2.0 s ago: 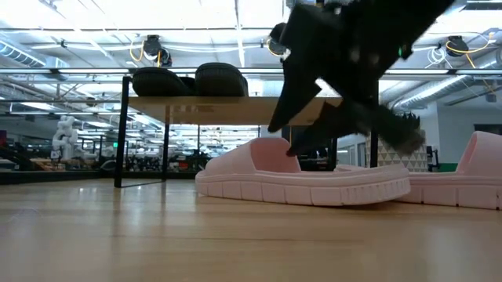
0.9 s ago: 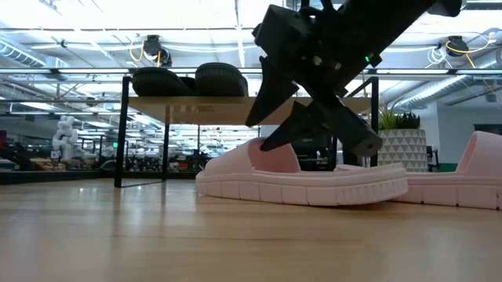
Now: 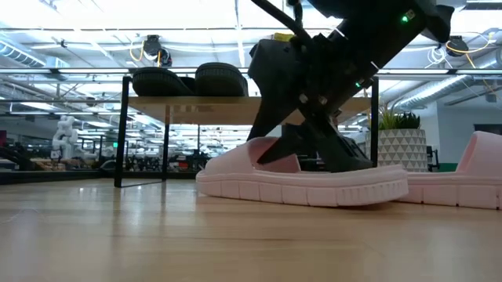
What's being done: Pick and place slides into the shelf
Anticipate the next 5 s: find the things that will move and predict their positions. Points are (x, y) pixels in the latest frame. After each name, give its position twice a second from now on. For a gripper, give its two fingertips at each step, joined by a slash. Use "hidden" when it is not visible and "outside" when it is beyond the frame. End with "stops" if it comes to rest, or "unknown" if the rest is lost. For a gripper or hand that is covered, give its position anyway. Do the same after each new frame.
pink slide sandal: (297, 177) (297, 177) (295, 143) (279, 57) (265, 3) (279, 24) (286, 61) (285, 77) (281, 79) (278, 81) (275, 82)
robot's right gripper: (262, 157)/(254, 141) (257, 151)/(256, 150) (244, 127)/(244, 126) (242, 47)/(242, 47) outside (279, 29)/(279, 29) (287, 72)/(287, 72) (280, 91)/(280, 91) (274, 88)/(274, 88) (271, 87)/(271, 87) (269, 88)/(269, 88)

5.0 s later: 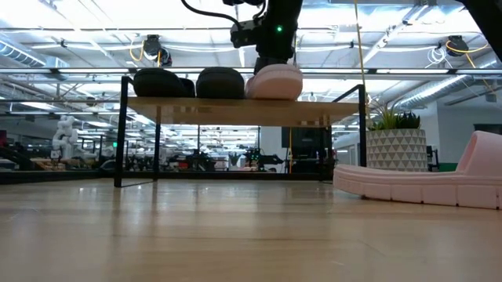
robot's right gripper: (269, 88)/(269, 88) (269, 89)/(269, 89) (267, 92)/(269, 87) (268, 91)/(269, 83) (268, 66)/(269, 59) outside outside outside outside outside/(476, 65) outside/(477, 89)

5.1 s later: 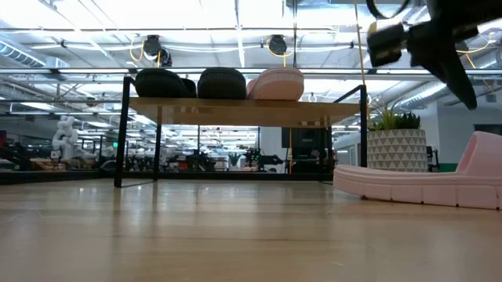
robot's left gripper: outside outside outside outside outside outside outside (67, 44)/(63, 46) (83, 49)/(79, 55) (96, 50)/(93, 57) (96, 50)/(93, 57)
robot's right gripper: outside/(482, 102) outside/(469, 125) outside outside outside outside outside outside outside outside outside

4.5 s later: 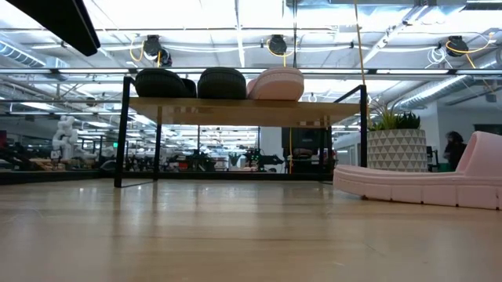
robot's left gripper: (96, 50)/(93, 57) (96, 50)/(93, 57) (97, 49)/(92, 57) (98, 52)/(93, 59) (145, 55)/(141, 62) (280, 15)/(287, 4) outside (433, 18)/outside (447, 67)/(482, 50) (478, 112)/outside (470, 145)/outside

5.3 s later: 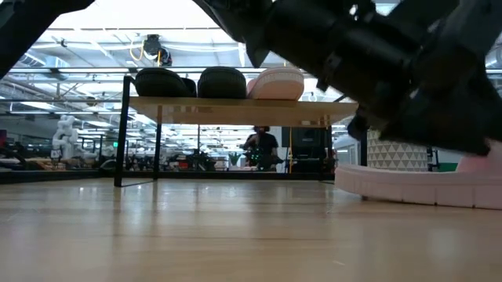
pink slide sandal: (460, 179) (461, 179) (463, 179) (452, 152) (407, 87) (337, 54) (290, 0) hidden hidden hidden hidden
robot's left gripper: (489, 148)/outside outside outside outside (475, 17)/(475, 17) (393, 14)/(393, 14) outside outside outside outside outside

